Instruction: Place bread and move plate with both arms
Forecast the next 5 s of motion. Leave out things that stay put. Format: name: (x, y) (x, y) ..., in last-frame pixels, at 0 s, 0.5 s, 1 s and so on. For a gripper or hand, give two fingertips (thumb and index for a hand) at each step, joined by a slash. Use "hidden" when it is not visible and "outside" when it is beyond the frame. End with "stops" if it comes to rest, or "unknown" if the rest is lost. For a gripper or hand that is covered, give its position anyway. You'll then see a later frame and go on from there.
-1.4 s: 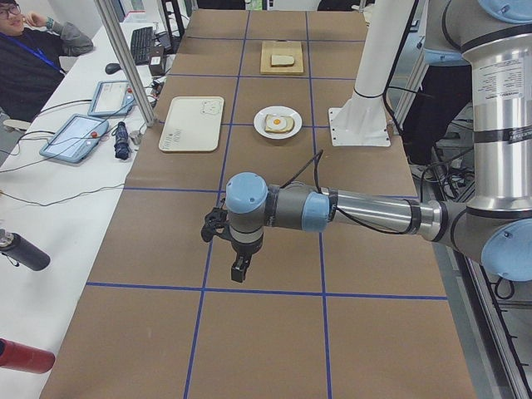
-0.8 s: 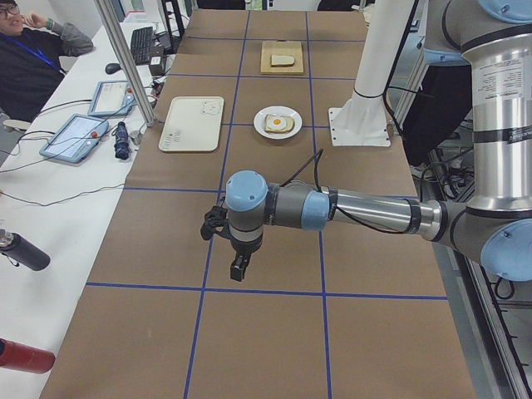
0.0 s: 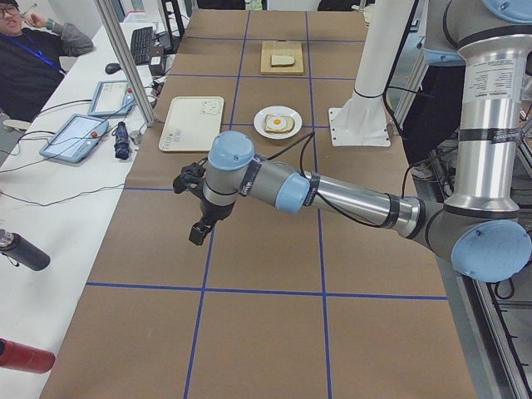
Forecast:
plain bread slice: (283, 61) (283, 61) (283, 61) (283, 61) (283, 61) (283, 61) (283, 61) (283, 61) (281, 59) (276, 56) (272, 53)
robot's right gripper: (265, 5)/outside (264, 19)/(263, 14) (274, 35)/(275, 32) (278, 51)/(279, 47) (281, 57)/(281, 54) (283, 59)/(283, 56) (284, 59)/(284, 56) (285, 60)/(285, 59) (285, 59)/(285, 59) (283, 52)/(283, 52) (278, 43)/(278, 43)

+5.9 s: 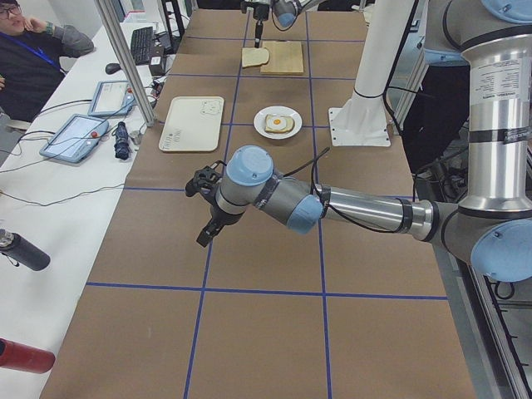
plain bread slice: (255, 57) (259, 81) (264, 95) (268, 105) (273, 114) (275, 118) stops
human hand on the left: (3, 78)/(5, 83) (3, 78)/(5, 83) (3, 78)/(5, 83) (3, 78)/(5, 83) (3, 78)/(5, 83) outside outside outside outside (28, 64)/(35, 67) (38, 73)/(45, 77)
human hand on the right: (27, 27)/(23, 22) (27, 26)/(23, 20) (27, 25)/(23, 20) (27, 25)/(23, 19) (27, 24)/(23, 19) (31, 21)/(28, 15) (39, 14)/(36, 9) (47, 7)/(44, 3) (47, 5)/(43, 2) (36, 10)/(30, 7) (34, 11)/(28, 7)
robot's left gripper: (205, 241)/(225, 219) (206, 243)/(225, 220) (206, 244)/(225, 221) (206, 245)/(225, 222) (206, 245)/(224, 222) (204, 243)/(223, 220) (204, 242)/(222, 219) (203, 239)/(222, 216) (206, 215)/(222, 192) (222, 184)/(229, 161) (235, 164)/(240, 142)
robot's right gripper: (258, 48)/(258, 48) (259, 70)/(259, 70) (276, 96)/(276, 96) (284, 110)/(284, 110) (278, 109)/(278, 109) (277, 113)/(277, 113) (266, 102)/(266, 101) (249, 72)/(252, 69) (238, 42)/(239, 34) (253, 15)/(251, 7) (272, 6)/outside

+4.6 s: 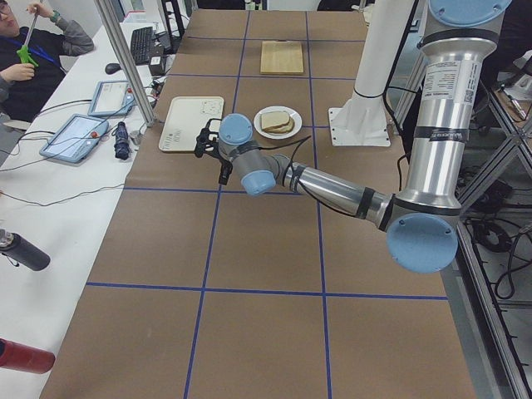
rod with green handle: (31, 32) (33, 22) (36, 14) (40, 18) (45, 23) (48, 26) (50, 28) (52, 29) stops
human hand on the left: (28, 64)/(35, 67) (41, 76)/(47, 80) (53, 88)/(59, 93) (48, 97)/(53, 101) (44, 106)/(48, 109) (42, 110)/(46, 113) stops
human hand on the right: (34, 11)/(27, 8) (34, 12)/(29, 6) (34, 12)/(30, 4) (34, 11)/(29, 4) (33, 10)/(28, 3) (34, 9)/(28, 3) (35, 8)/(30, 2) (37, 7)/(32, 1) (42, 7)/(36, 2) (44, 12)/(37, 6) (47, 33)/(41, 31)
robot's left gripper: (224, 179)/(231, 156) (239, 161)/(244, 140) (255, 152)/(259, 132) (279, 139)/(280, 121) (284, 138)/(285, 123) (284, 139)/(285, 126) (284, 141)/(284, 130) (284, 140)/(285, 130) (286, 139)/(287, 130) (287, 137)/(287, 132) (287, 134)/(287, 132)
robot's right gripper: (258, 11)/(256, 4) (274, 5)/outside stops

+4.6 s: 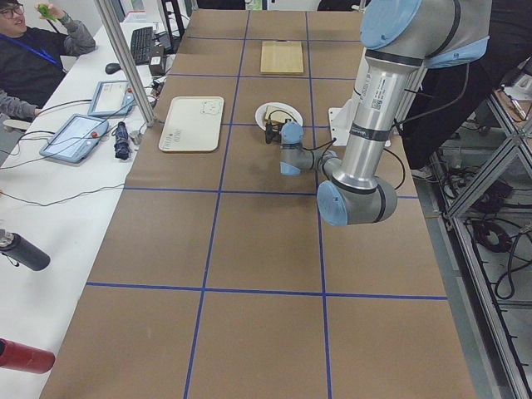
plain bread slice: (278, 115) (270, 114) (263, 113) (248, 111) (224, 106) (201, 110) (182, 116) (185, 118) stops
white round plate: (278, 118) (272, 118) (265, 117) (250, 115) (228, 110) (205, 114) (185, 120) (189, 121) stops
toast with fried egg: (279, 120) (272, 119) (265, 118) (251, 116) (228, 112) (206, 116) (187, 121) (191, 123) stops
rod with green handle: (55, 27) (53, 31) (51, 35) (50, 37) (50, 37) (50, 37) (51, 37) (51, 37) (46, 35) (38, 32) (33, 30)
human hand on the left: (42, 110)/(46, 113) (42, 110)/(46, 113) (42, 110)/(46, 113) (42, 110)/(46, 113) (42, 110)/(46, 113) (42, 110)/(46, 113) (42, 110)/(46, 113) (42, 110)/(46, 113) (44, 96)/(49, 99) (47, 78)/(54, 80) (51, 63)/(59, 65)
human hand on the right: (45, 13)/(37, 7) (47, 38)/(43, 38) (50, 64)/(48, 68) (51, 76)/(52, 84) (51, 76)/(52, 84) (51, 76)/(52, 84) (51, 76)/(52, 84) (51, 76)/(52, 84) (48, 70)/(48, 76) (45, 60)/(44, 66) (44, 53)/(42, 58)
robot's left gripper: (287, 136)/(287, 133) (287, 133)/(287, 131) (278, 131)/(278, 129) (260, 122)/(260, 121) (242, 117)/(242, 116) (214, 120)/(214, 120) (204, 122)/(203, 121) (213, 125)/(209, 118) (224, 115)/(216, 97) (234, 122)/(232, 103) (219, 149)/(228, 137)

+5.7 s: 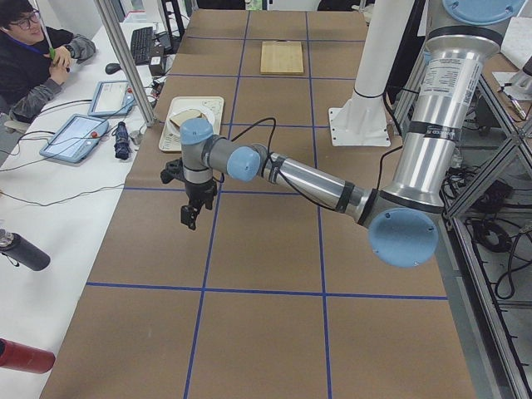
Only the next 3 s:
human hand on the left: (57, 62)/(65, 62) (52, 65)/(60, 61) (47, 66)/(54, 60) (40, 63)/(48, 59) (33, 61)/(41, 58) (35, 65)/(42, 61) (37, 67)/(44, 63)
human hand on the right: (54, 52)/(52, 60) (54, 40)/(50, 41) (55, 29)/(50, 26) (59, 23)/(55, 18) (62, 16)/(60, 10) (61, 18)/(57, 12) (59, 20)/(55, 14)
robot's left gripper: (193, 229)/(208, 211) (206, 271)/(222, 247) (226, 281)/(240, 255) (227, 281)/(241, 255) (228, 283)/(243, 256) (228, 283)/(243, 257) (232, 286)/(246, 260)

